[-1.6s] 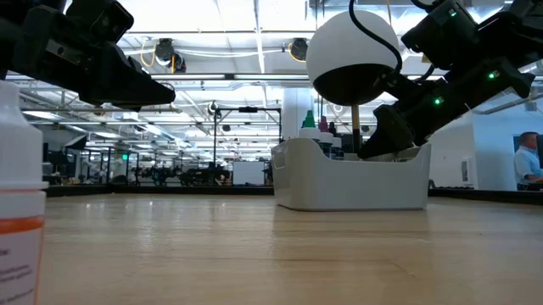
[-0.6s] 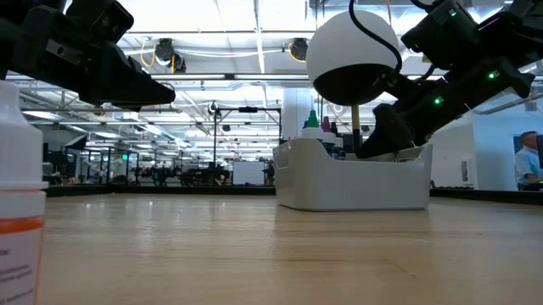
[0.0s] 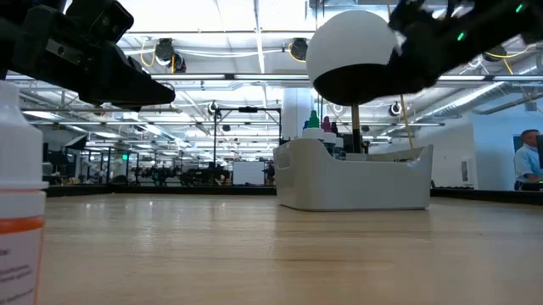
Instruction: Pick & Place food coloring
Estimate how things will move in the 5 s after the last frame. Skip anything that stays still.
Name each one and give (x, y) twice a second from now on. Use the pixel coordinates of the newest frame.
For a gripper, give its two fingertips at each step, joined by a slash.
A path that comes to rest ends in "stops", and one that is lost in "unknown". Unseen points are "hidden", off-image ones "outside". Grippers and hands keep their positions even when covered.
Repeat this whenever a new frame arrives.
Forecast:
orange food coloring bottle: (15, 208) (15, 208) (15, 208) (15, 208) (15, 208) (15, 208) (15, 208) (15, 208) (15, 208) (6, 177) (84, 154)
robot's left gripper: (177, 97)/(175, 97) (176, 99)/(175, 98) (175, 85)/(174, 85) outside outside (138, 176)/outside (99, 205)/outside (102, 199)/outside (102, 198)/outside (38, 196)/outside outside
robot's right gripper: (357, 100)/(358, 101) (412, 47)/(412, 47) (415, 65)/(415, 65) stops

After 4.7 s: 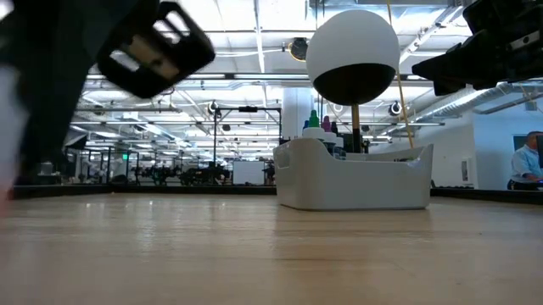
orange food coloring bottle: (1, 161) (140, 150) (278, 139) (389, 131) (387, 139) (385, 143) (384, 145) (384, 148) (384, 151) (385, 154) (374, 159)
robot's left gripper: (26, 175)/outside outside (394, 39)/(395, 37) (393, 126)/(395, 126) (387, 136)/(390, 137) (390, 128)/(395, 128) (388, 127)/(392, 129) (387, 147)/(390, 148) (389, 148)/(392, 149) (391, 145)/(393, 146) (381, 151)/(383, 152)
robot's right gripper: (416, 67)/(416, 67) (415, 67)/(415, 67) (410, 64)/(410, 64) (413, 57)/(413, 57) stops

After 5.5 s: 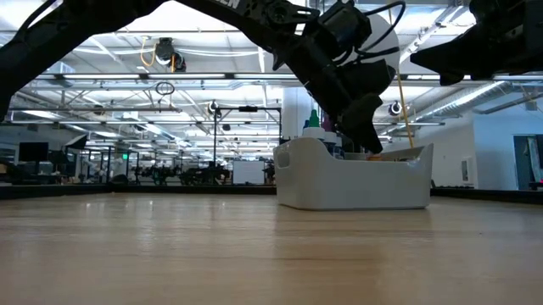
robot's left gripper: (380, 152)/(382, 153) (374, 154)/(377, 156) (374, 154)/(378, 156) (375, 156)/(378, 158) (373, 157)/(377, 159) (375, 157)/(379, 158) (375, 155)/(381, 157) (353, 23)/(353, 22) outside (163, 23)/(163, 23) (142, 58)/(142, 58)
robot's right gripper: (414, 57)/(414, 57) (414, 57)/(414, 57) (414, 57)/(414, 57) (414, 57)/(414, 57) (414, 57)/(414, 57) (414, 57)/(414, 57) (414, 57)/(414, 57) (414, 61)/(414, 61) (425, 52)/(425, 52) (445, 32)/(445, 32) (442, 49)/(442, 49)

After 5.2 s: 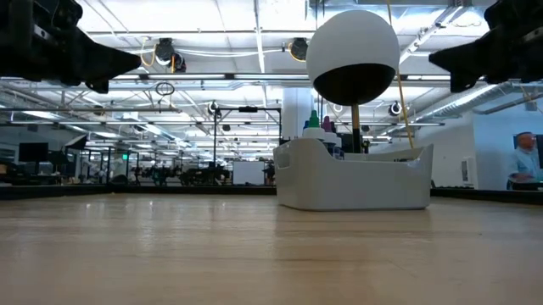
robot's left gripper: (142, 60)/(142, 60) (146, 82)/(146, 82) (143, 68)/(143, 68) (144, 59)/(144, 59) (150, 99)/(150, 99) (136, 37)/(136, 37) (122, 56)/(122, 56) (120, 67)/(119, 67) (123, 87)/(121, 86) (124, 80)/(122, 79) (124, 79)/(122, 79)
robot's right gripper: (435, 56)/(435, 56) (422, 85)/(422, 85) (421, 84)/(421, 84) (420, 84)/(420, 84) (422, 97)/(422, 97) (423, 95)/(423, 95) (422, 85)/(422, 85) stops

